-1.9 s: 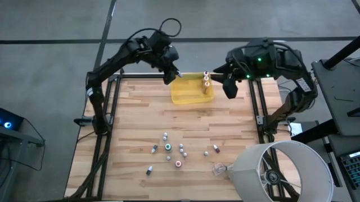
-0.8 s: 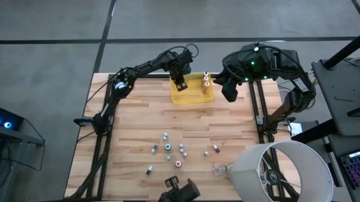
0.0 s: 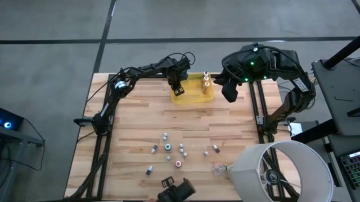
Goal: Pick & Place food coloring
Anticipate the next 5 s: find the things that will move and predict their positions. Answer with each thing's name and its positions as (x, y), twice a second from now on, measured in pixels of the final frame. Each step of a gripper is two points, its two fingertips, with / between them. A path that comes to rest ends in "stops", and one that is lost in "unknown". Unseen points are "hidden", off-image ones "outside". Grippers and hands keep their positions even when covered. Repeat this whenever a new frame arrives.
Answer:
robot's left gripper: (175, 87)/(176, 88) (175, 88)/(176, 89) (175, 86)/(176, 89) (179, 75)/(180, 78) (179, 73)/(180, 76) (173, 85)/(174, 88) (174, 94)/(175, 97) (174, 95)/(175, 99) (172, 89)/(175, 95) (174, 95)/(176, 104) (170, 118)/(169, 126)
robot's right gripper: (214, 82)/(215, 79) (214, 82)/(215, 79) (214, 82)/(215, 79) (214, 82)/(215, 79) (213, 83)/(214, 80) (204, 89)/(205, 84) (199, 97)/(201, 91) stops

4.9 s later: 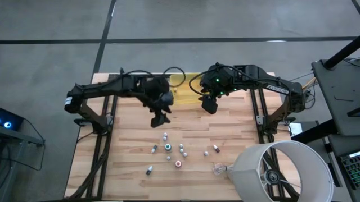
robot's left gripper: (170, 114)/(170, 122) (166, 125)/(165, 134) (167, 129)/(165, 138) (168, 134)/(165, 142) (170, 141)/(166, 150) stops
robot's right gripper: (199, 99)/(201, 92) (199, 99)/(201, 92) (199, 99)/(201, 92) (199, 99)/(201, 92) (199, 99)/(201, 92) (205, 100)/(206, 93) (213, 95)/(215, 89) stops

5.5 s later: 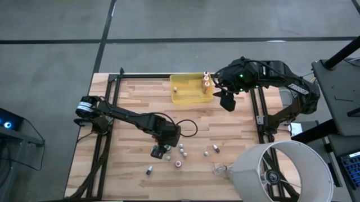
robot's left gripper: (170, 143)/(167, 151) (171, 143)/(168, 150) (174, 132)/(172, 140) (165, 129)/(164, 136) (159, 131)/(158, 138) (166, 128)/(165, 135) stops

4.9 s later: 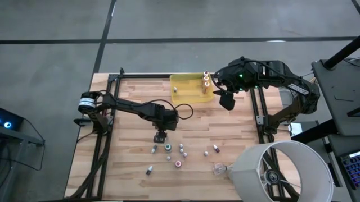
robot's left gripper: (167, 128)/(166, 136) (167, 129)/(166, 136) (167, 129)/(166, 136) (167, 130)/(166, 136) (167, 133)/(166, 137) (167, 133)/(166, 137) (166, 134)/(166, 136) (168, 130)/(167, 132) (174, 103)/(175, 105) (176, 89)/(177, 90) (178, 90)/(178, 91)

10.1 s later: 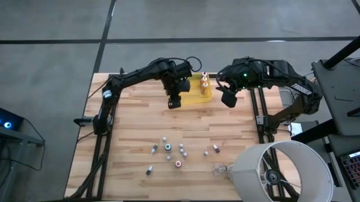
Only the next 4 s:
robot's left gripper: (177, 100)/(178, 104) (173, 102)/(174, 105) (162, 106)/(163, 109) (152, 126)/(152, 129) (145, 137)/(146, 141) (140, 144)/(142, 147) (140, 144)/(143, 147) (146, 126)/(148, 129) (152, 117)/(151, 121)
robot's right gripper: (216, 88)/(218, 81) (220, 92)/(221, 85) (227, 90)/(228, 83) stops

